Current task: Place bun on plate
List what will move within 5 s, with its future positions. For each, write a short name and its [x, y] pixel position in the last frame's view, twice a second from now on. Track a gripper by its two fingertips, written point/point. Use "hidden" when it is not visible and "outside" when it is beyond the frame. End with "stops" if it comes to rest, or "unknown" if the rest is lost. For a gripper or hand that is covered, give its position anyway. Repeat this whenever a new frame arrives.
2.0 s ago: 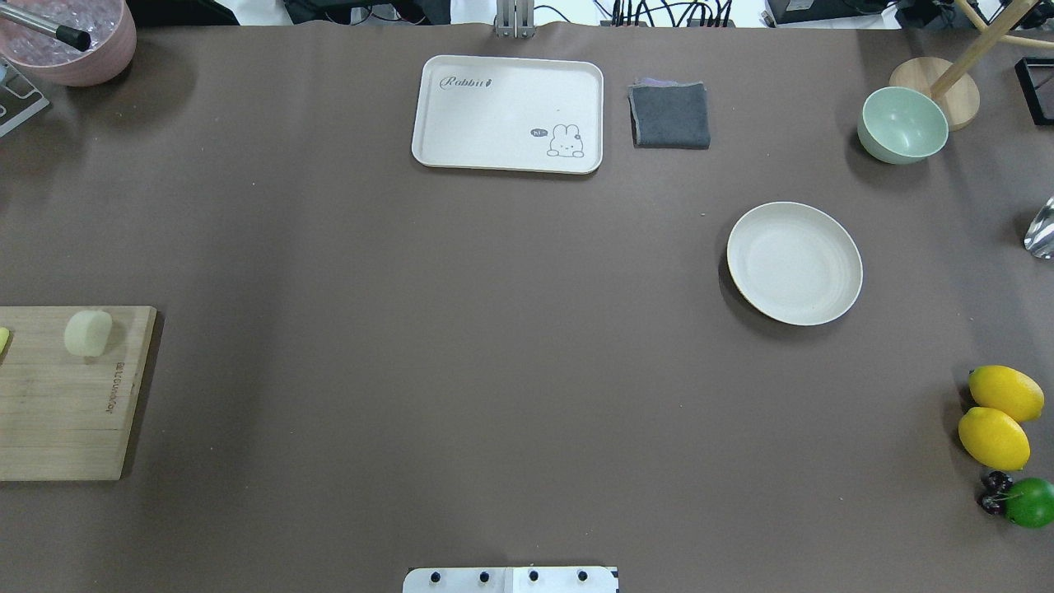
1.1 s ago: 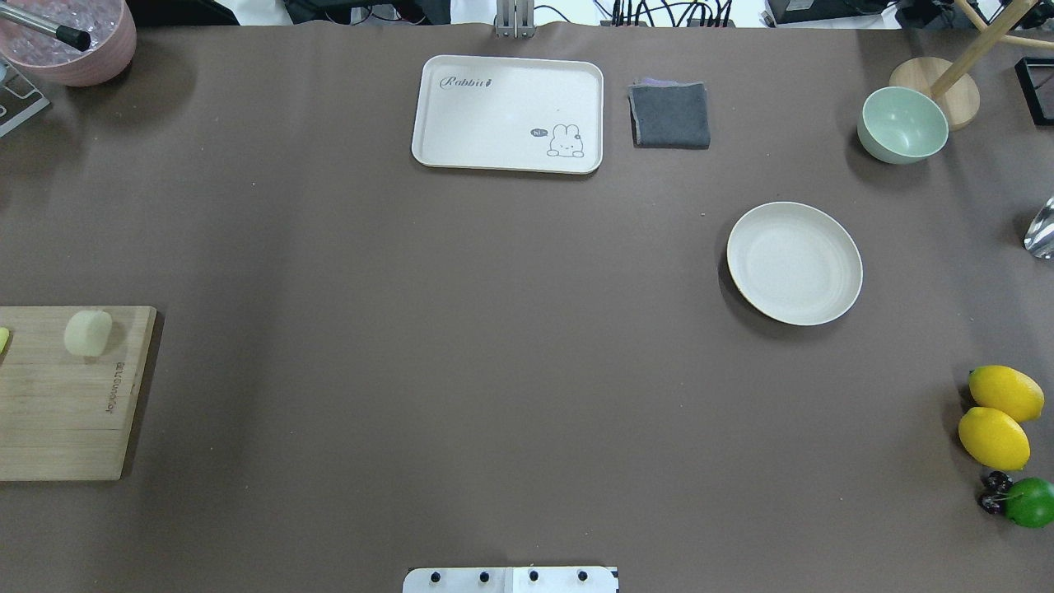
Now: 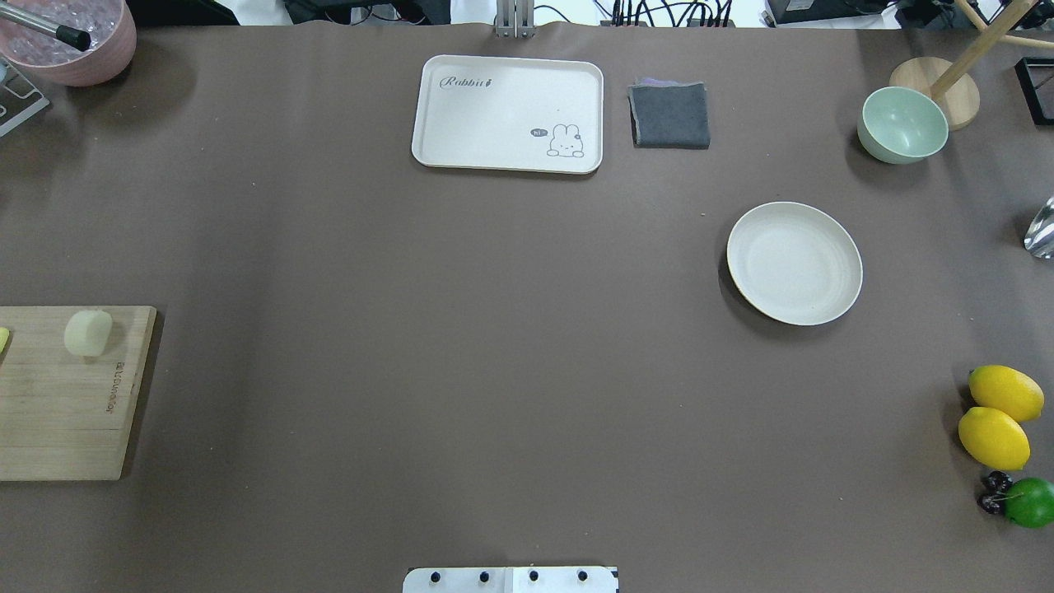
robot's right gripper: outside outside outside outside outside outside [1022, 213]/outside [910, 234]/[967, 233] [842, 267]/[896, 266] [836, 275]/[877, 274] [852, 271]/[857, 271]

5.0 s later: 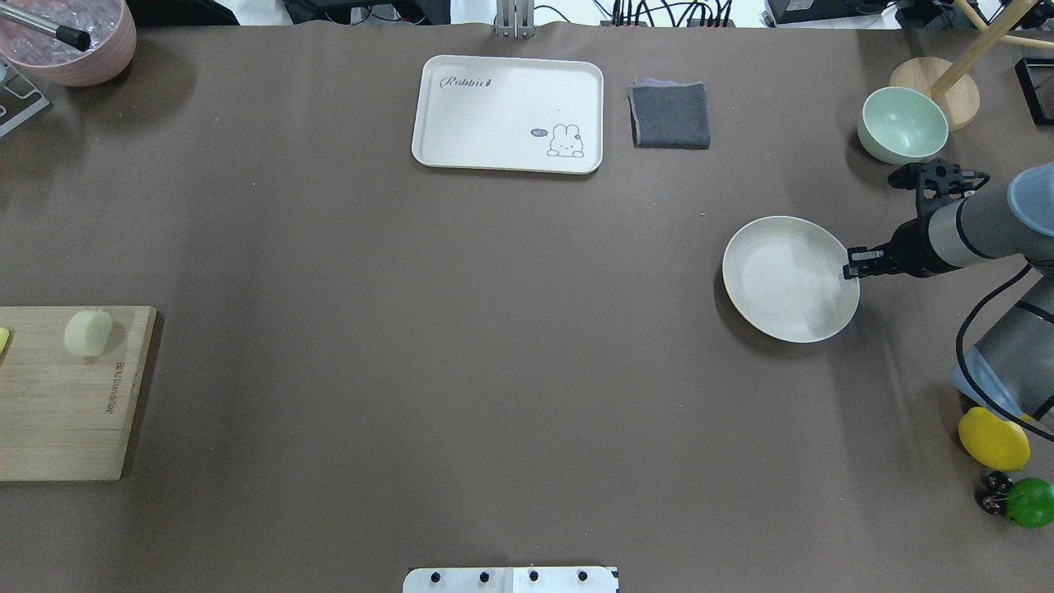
round white plate: [790, 278] [786, 262] [680, 210] [563, 245] [500, 273] [490, 284] stops
robot's left gripper: outside outside outside outside outside outside outside outside outside outside outside/[63, 269]
robot's right gripper: [852, 270]/[857, 270] [846, 234]/[849, 234] [744, 209]/[746, 209] [617, 242]/[619, 242] [570, 265]/[573, 265] [561, 275]/[564, 275] [561, 281]/[571, 281] [556, 260]/[610, 264] [641, 212]/[698, 218] [743, 189]/[800, 190] [818, 201]/[876, 197]

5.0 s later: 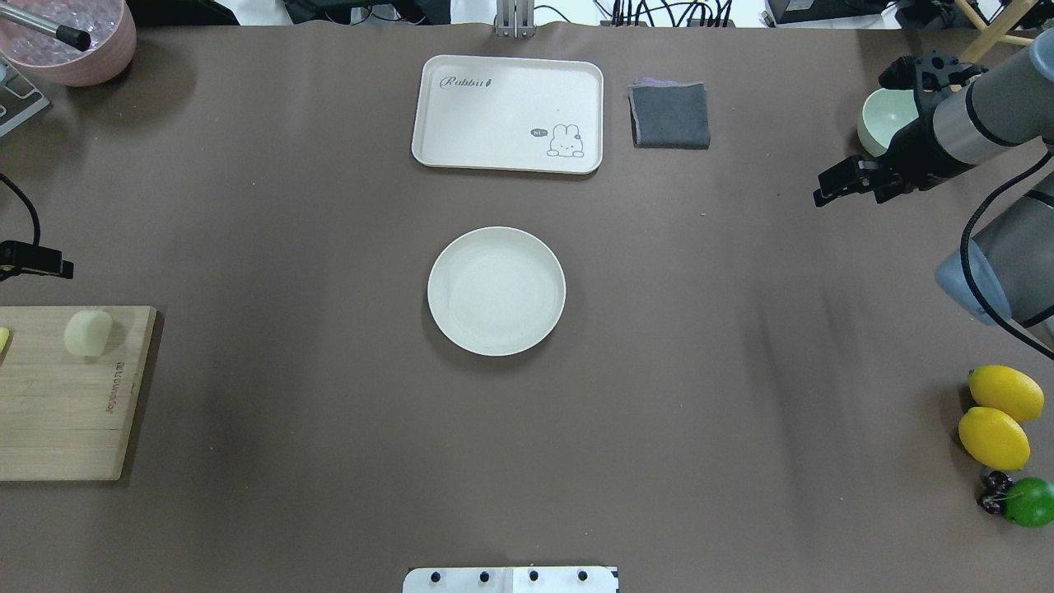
pale steamed bun: [89, 333] [89, 333] [89, 333] [89, 333] [89, 332] [89, 329] [113, 292] [209, 238] [335, 245] hidden hidden
robot's left gripper: [0, 272]/[66, 271] [40, 309]/[103, 310] [50, 326]/[112, 329] [47, 331]/[106, 334] [67, 334]/[96, 335] [78, 330]/[91, 330] [90, 299]/[103, 299] [204, 229]/[217, 227] [368, 256]/[381, 253] [472, 285]/[485, 281] [495, 298]/[508, 295]

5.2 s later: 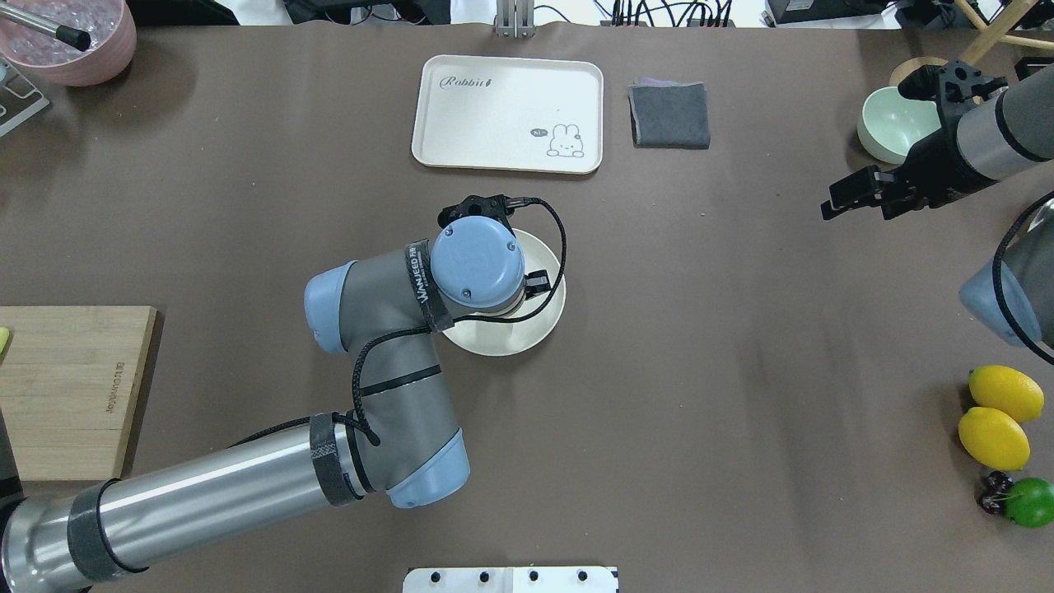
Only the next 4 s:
robot's left gripper: [494, 301]/[507, 298] [491, 301]/[507, 298] [467, 290]/[526, 275] [413, 249]/[476, 233] [344, 214]/[408, 196] [195, 187]/[265, 184] outside/[2, 165] outside outside
robot's right gripper: [824, 214]/[883, 213] [823, 215]/[881, 215] [824, 213]/[882, 213] [826, 199]/[886, 197] [827, 200]/[888, 195] [953, 167]/[1024, 161] outside outside outside

